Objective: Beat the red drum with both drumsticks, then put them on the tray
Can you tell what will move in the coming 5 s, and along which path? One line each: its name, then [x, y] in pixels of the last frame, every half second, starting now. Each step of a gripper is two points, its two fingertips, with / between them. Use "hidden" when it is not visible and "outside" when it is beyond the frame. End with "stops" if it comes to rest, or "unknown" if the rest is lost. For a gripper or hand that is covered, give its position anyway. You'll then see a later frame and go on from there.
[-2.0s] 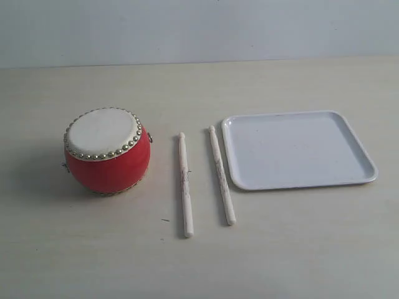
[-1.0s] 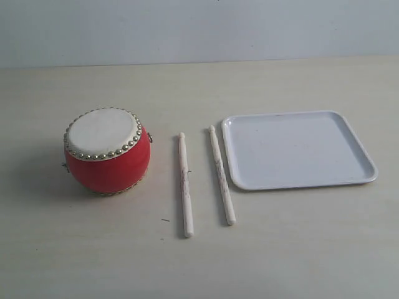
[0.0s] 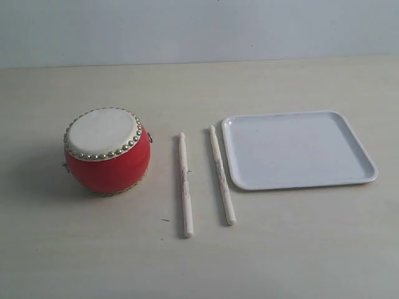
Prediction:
robot's left gripper: outside outside outside outside outside outside outside outside outside outside [143, 100]/[144, 100]

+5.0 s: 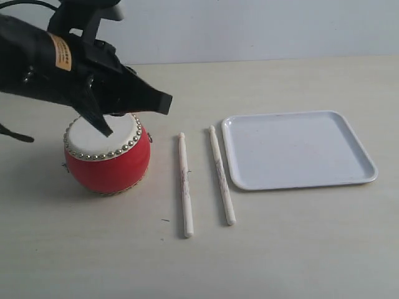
white wooden drumstick: [186, 184] [186, 184] [186, 184] [186, 184] [186, 184] [186, 184] [186, 184] [191, 184] [191, 184] [193, 183] [198, 154]
robot's left gripper: [143, 100]/[144, 100] [154, 137]/[154, 137] [173, 152]/[183, 152] [169, 174]/[192, 174] [172, 181]/[194, 180] [175, 177]/[197, 176] [181, 181]/[201, 180] [182, 190]/[197, 190] [184, 188]/[199, 187] [187, 187]/[197, 187] [193, 158]/[203, 158]

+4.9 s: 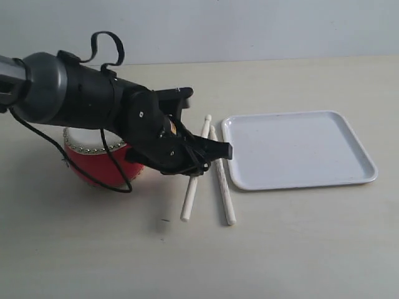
white wooden drumstick: [197, 168] [200, 100] [198, 35] [134, 18] [78, 8] [62, 16] [62, 22] [62, 25] [60, 29] [53, 45] [37, 71]
robot's left gripper: [191, 169]/[201, 169] [192, 104]/[203, 104] [196, 14]/[210, 15] outside outside outside outside outside outside [64, 2]/[78, 6] [37, 48]/[50, 54]
robot's right gripper: outside outside outside outside outside outside outside outside outside outside [276, 68]/[277, 68]

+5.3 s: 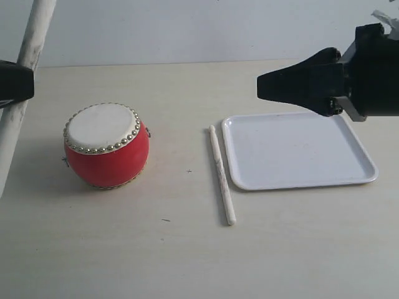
white wooden drumstick: [19, 95] [22, 121] [22, 121] [22, 121] [22, 120] [22, 120] [22, 125] [21, 131] [21, 132] [20, 135] [20, 138]
robot's left gripper: [23, 76]/[35, 81] [18, 136]/[28, 142] [19, 135]/[29, 141] [19, 135]/[29, 141] [19, 134]/[30, 139] [19, 134]/[30, 139] [18, 140]/[28, 146] [15, 148]/[26, 154] [15, 149]/[26, 154] [14, 152]/[25, 157] [14, 154]/[24, 160]
robot's right gripper: [259, 83]/[259, 83] [246, 107]/[246, 107] [165, 167]/[165, 167] [142, 190]/[142, 189] [141, 137]/[141, 137] [139, 59]/[139, 59] [204, 119]/[204, 118] [215, 143]/[216, 143] [209, 153]/[221, 148] [205, 166]/[221, 158] [210, 162]/[227, 155]

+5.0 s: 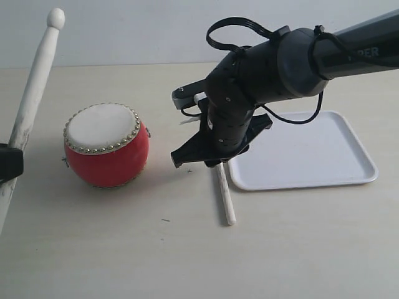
white wooden drumstick: [20, 138] [20, 138] [20, 138] [20, 138] [19, 137] [12, 111] [3, 69] [3, 95] [9, 128] [21, 130] [23, 134]
white wooden drumstick: [221, 175] [221, 175] [221, 175] [218, 172] [216, 167] [209, 144] [182, 116] [171, 113] [183, 113] [181, 121] [181, 116]
robot's left gripper: [14, 154]/[24, 160] [14, 154]/[24, 160] [14, 154]/[24, 160] [14, 154]/[24, 160] [14, 154]/[24, 160] [5, 141]/[17, 148] outside outside outside [2, 136]/[12, 146] [5, 137]/[15, 147]
robot's right gripper: [210, 162]/[227, 155] [207, 164]/[224, 157] [210, 173]/[225, 167] [213, 177]/[227, 170] [213, 173]/[221, 169] [205, 140]/[214, 135] [180, 113]/[188, 106] [164, 120]/[171, 111] [181, 111]/[187, 101] [175, 123]/[180, 114] [176, 114]/[179, 103]

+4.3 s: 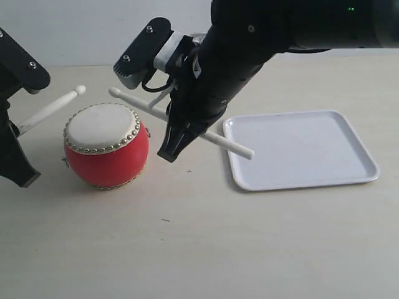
white wooden drumstick: [20, 129] [22, 132] [24, 136] [16, 122] [5, 104] [4, 108] [6, 117] [6, 104] [22, 136] [27, 150] [15, 135]
white wooden drumstick: [181, 123] [181, 118] [181, 113] [182, 121] [182, 132] [181, 133] [179, 131] [181, 141] [185, 118] [186, 113] [183, 135]
robot's left gripper: [1, 135]/[11, 145] [4, 135]/[13, 146] [4, 135]/[14, 145] [5, 171]/[13, 181] outside [1, 158]/[10, 167] [4, 162]/[12, 171] outside outside/[1, 167] outside/[6, 201] outside
robot's right gripper: [179, 127]/[185, 117] [188, 114]/[192, 104] [176, 111]/[179, 101] [181, 113]/[184, 102] [188, 141]/[189, 131] [176, 93]/[180, 82] [177, 100]/[182, 90] [188, 155]/[191, 146] [185, 127]/[189, 117] [186, 109]/[190, 99] [185, 153]/[189, 143]

